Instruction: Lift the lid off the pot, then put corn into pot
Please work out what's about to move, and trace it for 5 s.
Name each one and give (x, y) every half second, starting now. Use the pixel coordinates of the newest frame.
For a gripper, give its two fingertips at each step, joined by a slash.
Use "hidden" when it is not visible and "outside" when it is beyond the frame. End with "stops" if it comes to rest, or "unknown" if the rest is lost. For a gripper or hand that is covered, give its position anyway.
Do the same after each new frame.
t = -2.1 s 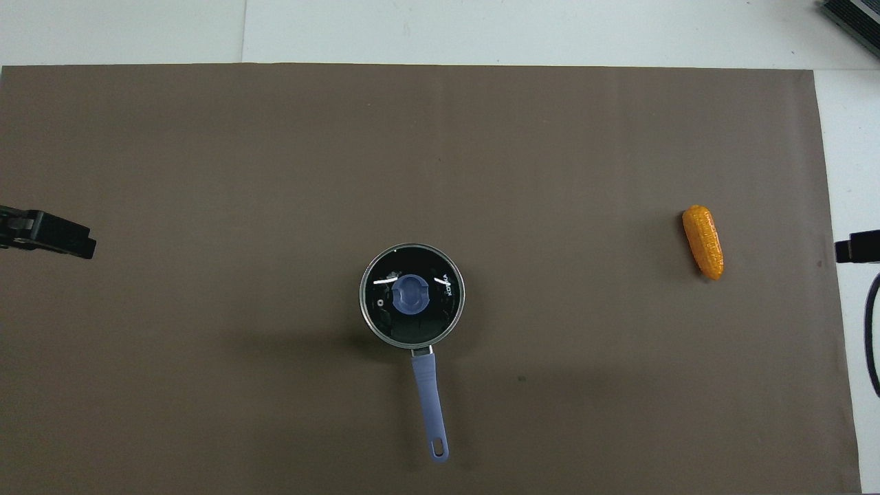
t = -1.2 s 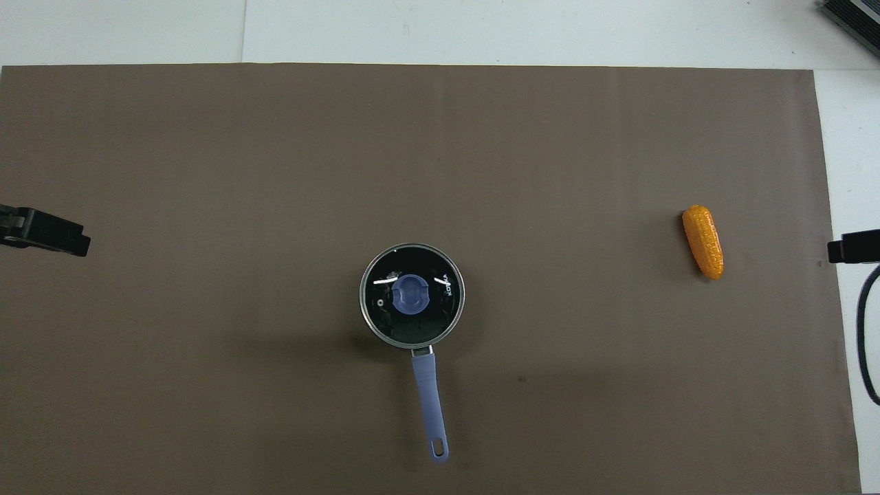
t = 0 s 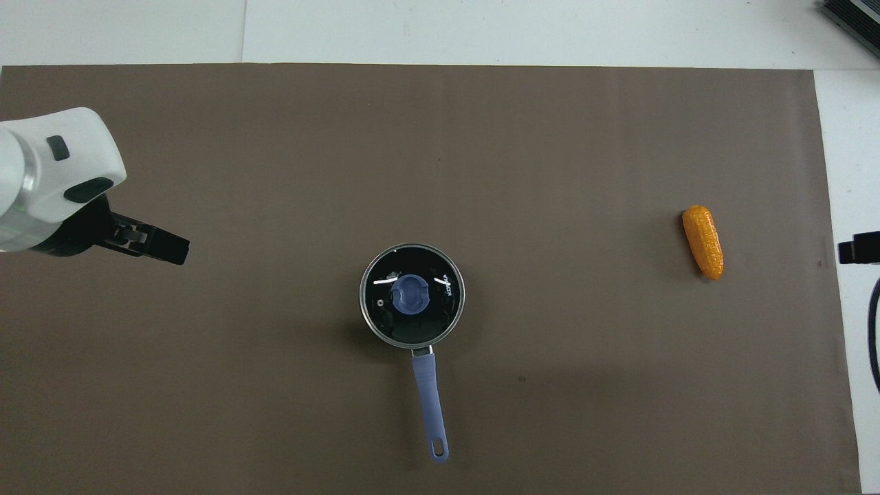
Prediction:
glass lid with blue knob: (411, 296) (411, 296) (411, 296) (411, 296) (411, 296) (411, 295) (397, 281) (335, 246) (249, 232) (171, 250) (142, 281)
yellow corn cob: (703, 242) (703, 242) (703, 242) (703, 242) (703, 242) (703, 242) (710, 233) (721, 211) (683, 223) (566, 246) (464, 281)
robot's left gripper: (181, 253)/(110, 235) (270, 253)/(205, 235) (368, 255)/(307, 245) (428, 277)/(373, 273) (436, 293)/(383, 289) (423, 293)/(391, 291) (414, 276)/(384, 275) (342, 238)/(314, 240) (257, 222)/(228, 223) (179, 248)/(153, 247) (153, 282)/(129, 280)
robot's right gripper: outside/(848, 253) (845, 234)/(775, 234) (773, 213)/(719, 217) (734, 217)/(687, 225) (723, 218)/(679, 228) (708, 219)/(683, 225) (707, 213)/(688, 218) (724, 185)/(702, 189) (687, 194)/(663, 196) (564, 225)/(540, 225) (469, 254)/(445, 253)

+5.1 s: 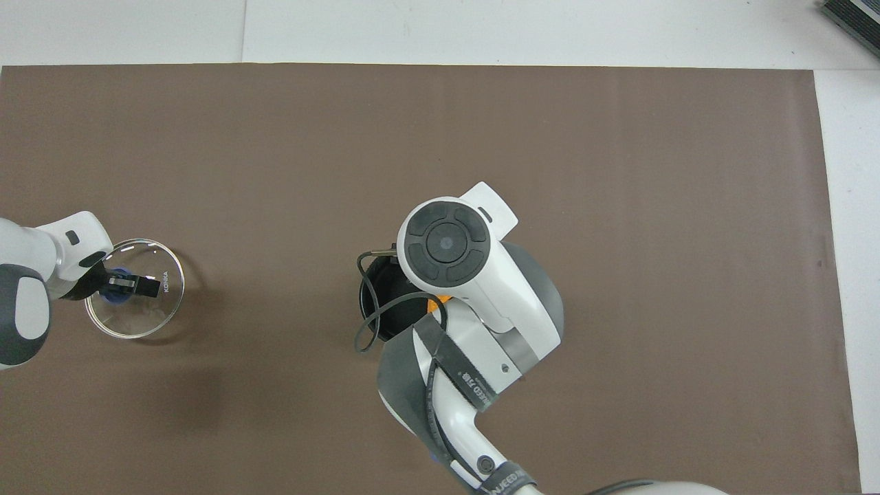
yellow corn cob: (439, 290) (416, 299) (415, 301) (415, 301) hidden hidden (415, 302) stops
robot's left gripper: (141, 286)/(118, 283) (137, 296)/(100, 290) (133, 264)/(81, 260) (191, 230)/(137, 232) (160, 220)/(97, 222) (126, 223)/(54, 224) (97, 244)/(20, 242) (82, 252)/(2, 247) (64, 252)/outside stops
robot's right gripper: (455, 256)/(432, 255) (426, 266)/(404, 265) (428, 273)/(407, 272) (429, 275)/(408, 275) (424, 278)/(403, 278) (439, 274)/(390, 275) (478, 233)/(424, 229) (580, 193)/(519, 190) (700, 190)/(629, 190) (808, 219)/(727, 222) outside/(817, 250)

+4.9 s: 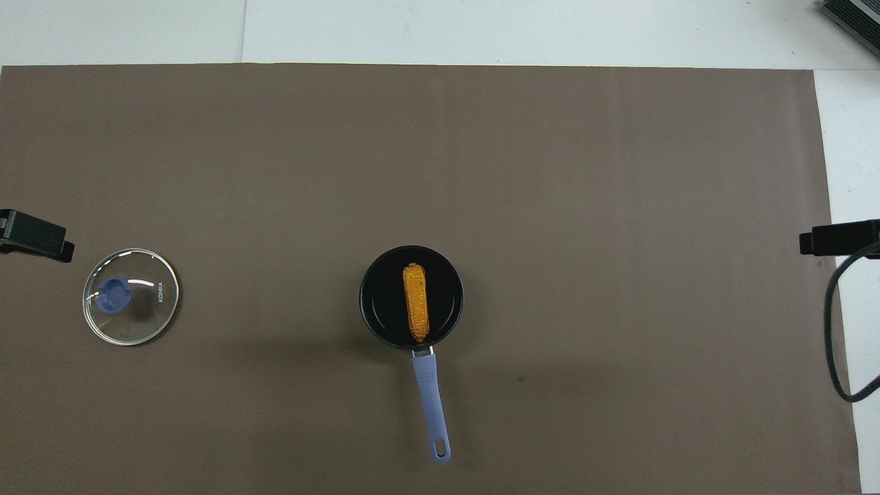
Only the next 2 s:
robot's right gripper: outside/(808, 243) outside/(814, 267) outside/(840, 285) outside/(850, 252) outside/(848, 247)

